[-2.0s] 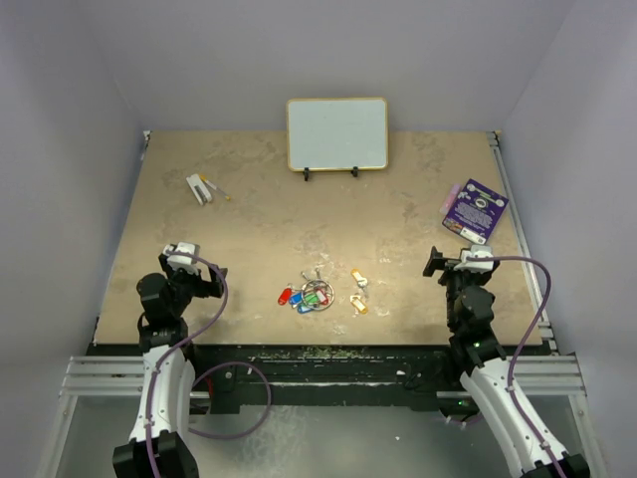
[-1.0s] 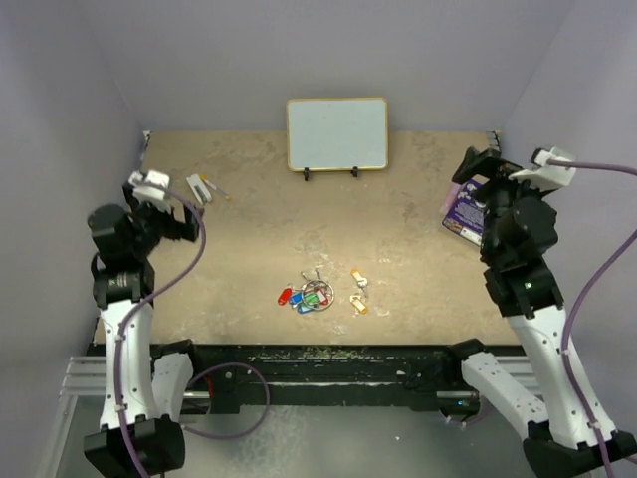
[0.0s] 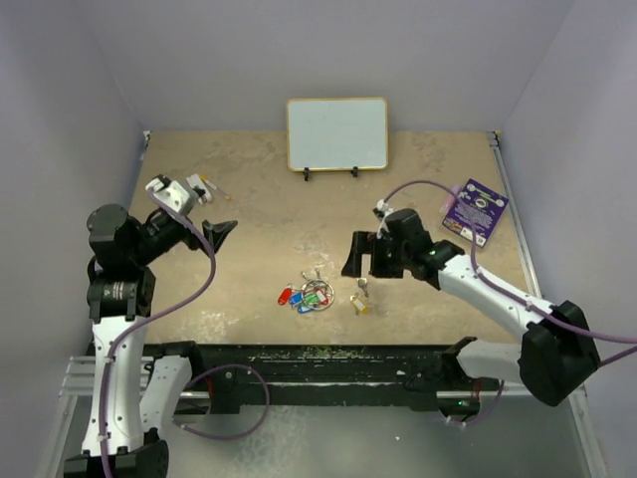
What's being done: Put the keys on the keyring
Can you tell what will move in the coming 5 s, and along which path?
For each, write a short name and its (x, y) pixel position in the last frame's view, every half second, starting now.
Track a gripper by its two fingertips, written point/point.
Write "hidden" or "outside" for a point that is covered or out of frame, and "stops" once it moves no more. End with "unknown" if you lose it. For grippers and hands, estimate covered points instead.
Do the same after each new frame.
robot's left gripper: (207, 192)/(236, 220) (251, 205)/(270, 233) (335, 242)/(352, 272) (342, 270)/(356, 289) (345, 260)/(367, 283) (355, 274)/(372, 293) (350, 275)/(363, 289) (353, 284)/(353, 284) (350, 229)/(351, 230) (347, 282)/(360, 294) (351, 288)/(358, 293)
robot's right gripper: (343, 272)/(370, 272) (355, 283)/(380, 286) (403, 253)/(428, 271) (419, 271)/(429, 278) (424, 271)/(434, 279) (429, 276)/(437, 284) (425, 285)/(433, 294) (424, 288)/(431, 296) (409, 268)/(418, 275) (410, 276)/(422, 287) (413, 283)/(425, 294)

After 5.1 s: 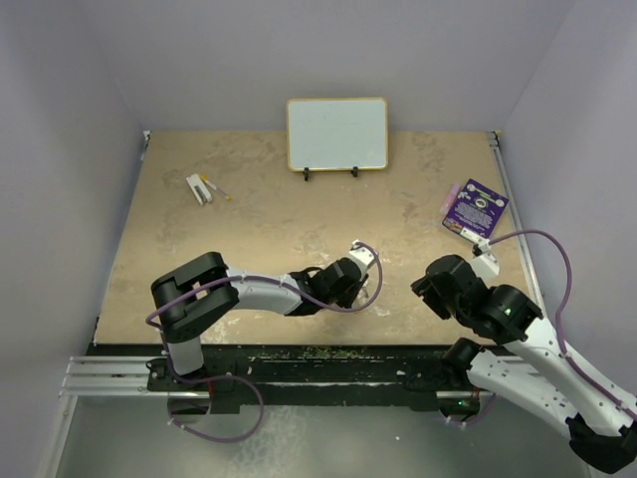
robot's left gripper: (352, 288)/(358, 293) (343, 291)/(350, 296) (347, 294)/(354, 298) (357, 296)/(360, 297) (345, 300)/(349, 303) (347, 297)/(351, 299) (344, 297)/(347, 300) (347, 295)/(350, 297) (345, 295)/(348, 297) (348, 295)/(348, 295) (350, 299)/(350, 299)
robot's right gripper: (414, 284)/(425, 295) (414, 285)/(425, 295) (414, 287)/(425, 297) (419, 294)/(430, 304) (419, 293)/(432, 304) stops

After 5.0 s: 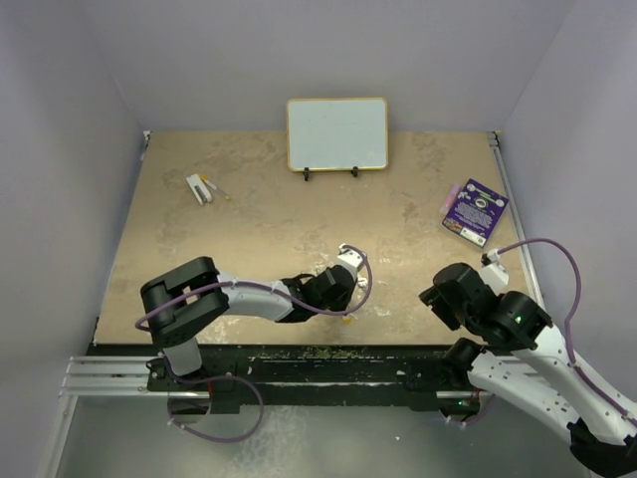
key with yellow tag: (347, 315) (347, 315) (347, 316) (347, 316) (347, 316) (347, 316) hidden (238, 205) (251, 201) (254, 193) (254, 191)
robot's left gripper: (350, 299)/(350, 299) (349, 300)/(351, 301) (346, 302)/(350, 304) (349, 301)/(350, 301) (347, 303)/(347, 303) (348, 301)/(348, 301) (311, 195)/(311, 195) (244, 203)/(244, 203) (251, 191)/(251, 191) (253, 180)/(253, 180) (253, 182)/(253, 182)
robot's right gripper: (422, 294)/(435, 306) (423, 296)/(437, 309) (423, 296)/(437, 309) (424, 296)/(438, 309) (425, 296)/(438, 309) (432, 299)/(433, 301) (380, 227)/(409, 230) (334, 243)/(346, 242) (315, 260)/(322, 259) (315, 271)/(323, 270) (316, 275)/(324, 275)

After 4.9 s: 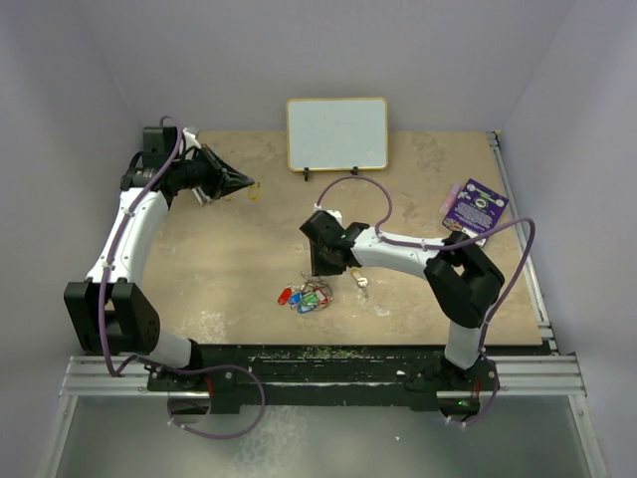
keyring with coloured tagged keys: (309, 295) (309, 295) (309, 295) (309, 295) (309, 295) (309, 294) (316, 242) (303, 211) (285, 205) (278, 202) (271, 198)
key with yellow tag: (254, 190) (255, 194) (255, 195) (253, 197) (253, 198) (253, 181) (267, 166) (272, 162) (273, 162) (276, 162) (279, 161)
robot's left gripper: (253, 181)/(253, 181) (253, 185)/(253, 185) (253, 186)/(253, 186) (251, 187)/(251, 187) (252, 189)/(252, 189) (252, 178)/(252, 178) (260, 147)/(260, 147) (268, 150)/(268, 150) (269, 151)/(269, 151) (274, 153)/(274, 153) (276, 154)/(276, 154)
robot's right gripper: (316, 273)/(324, 272) (317, 276)/(325, 275) (315, 273)/(319, 272) (315, 273)/(320, 273) (318, 274)/(320, 274) (322, 275)/(322, 275) (316, 206)/(316, 206) (293, 184)/(293, 184) (281, 176)/(281, 176) (281, 160)/(281, 160) (275, 162)/(275, 162)

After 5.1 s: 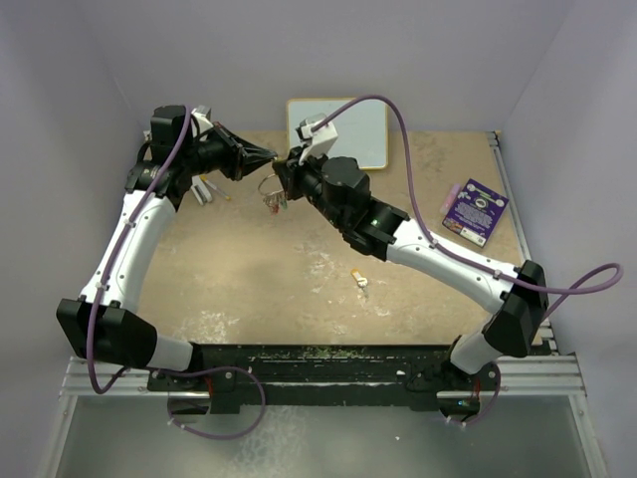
keyring with coloured tagged keys: (273, 195) (273, 204) (280, 192) (274, 194) (275, 204) (281, 211) (288, 218) (302, 228) (335, 242) (380, 240) (404, 236)
key with yellow tag: (279, 161) (279, 159) (280, 159) (279, 159) (279, 161) (285, 169) (292, 177) (296, 182) hidden hidden hidden
robot's left gripper: (276, 154)/(276, 154) (278, 155)/(278, 155) (278, 153)/(278, 153) (278, 151)/(278, 151) (278, 150)/(278, 150) (278, 150)/(278, 150) (280, 152)/(280, 152) (280, 147)/(280, 146) (291, 182)/(298, 174) (339, 230)/(351, 236) (357, 267)/(370, 275)
robot's right gripper: (276, 162)/(276, 162) (277, 158)/(277, 158) (277, 156)/(277, 156) (278, 156)/(278, 156) (277, 157)/(277, 157) (274, 165)/(274, 165) (281, 170)/(281, 170) (293, 187)/(293, 187) (346, 199)/(346, 199) (406, 199)/(406, 199) (421, 214)/(421, 214)

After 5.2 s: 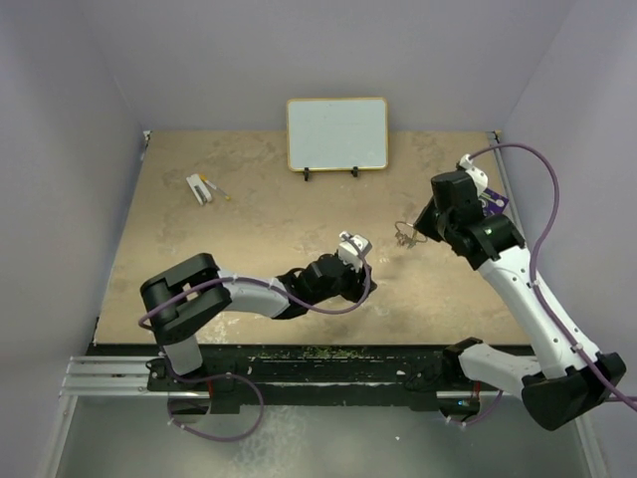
keyring with coloured tagged keys: (408, 234) (397, 263) (408, 271) (406, 281) (406, 281) (406, 281) (406, 278) (395, 200) (401, 239) (401, 258) (399, 262)
key with yellow tag: hidden (398, 250) (411, 286) (412, 293) (412, 293) (412, 293) (411, 291) hidden (402, 239) stops
key with yellow tag: hidden (360, 281) hidden (363, 280) (354, 271) (328, 260) (325, 262) (324, 262) hidden hidden hidden
robot's left gripper: (363, 274)/(375, 283) (353, 273)/(368, 279) (359, 277)/(366, 280) (364, 280)/(364, 280) (347, 267)/(347, 267) (321, 248)/(321, 248) stops
robot's right gripper: (420, 220)/(420, 220) (409, 234)/(409, 234) (417, 245)/(434, 266) (418, 247)/(433, 262) (411, 260)/(417, 265) (408, 267)/(415, 271) (409, 266)/(409, 266) (409, 192)/(409, 192) (404, 246)/(404, 246) (396, 251)/(414, 263) (396, 241)/(409, 249)

